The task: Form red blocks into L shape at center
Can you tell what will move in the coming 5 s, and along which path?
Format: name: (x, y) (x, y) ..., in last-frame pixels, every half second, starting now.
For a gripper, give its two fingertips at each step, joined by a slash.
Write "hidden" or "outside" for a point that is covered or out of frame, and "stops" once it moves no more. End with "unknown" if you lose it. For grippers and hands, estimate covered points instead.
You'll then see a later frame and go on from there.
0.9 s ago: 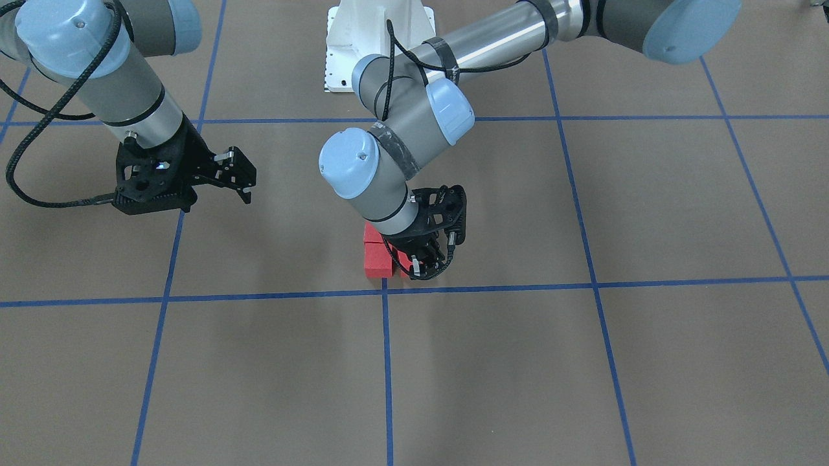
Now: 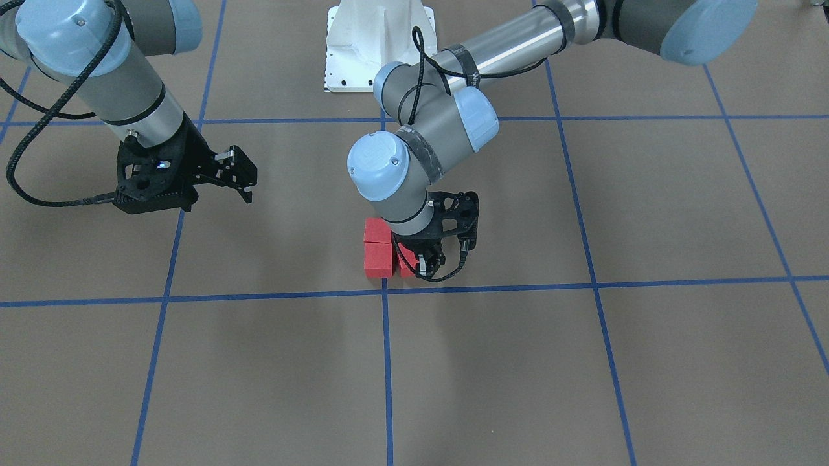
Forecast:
robot's left gripper: (438, 263)/(438, 263) (434, 265)/(434, 265) (427, 267)/(427, 267) (427, 268)/(427, 268) (456, 277)/(456, 277) (538, 281)/(537, 281) (646, 245)/(620, 262) (792, 211)/(738, 222) outside outside outside
robot's right gripper: (248, 200)/(192, 208) (248, 200)/(192, 208) (247, 200)/(191, 209) (247, 201)/(191, 209) (244, 202)/(187, 210) (206, 215)/(146, 223) (112, 235)/(46, 246) outside outside outside outside

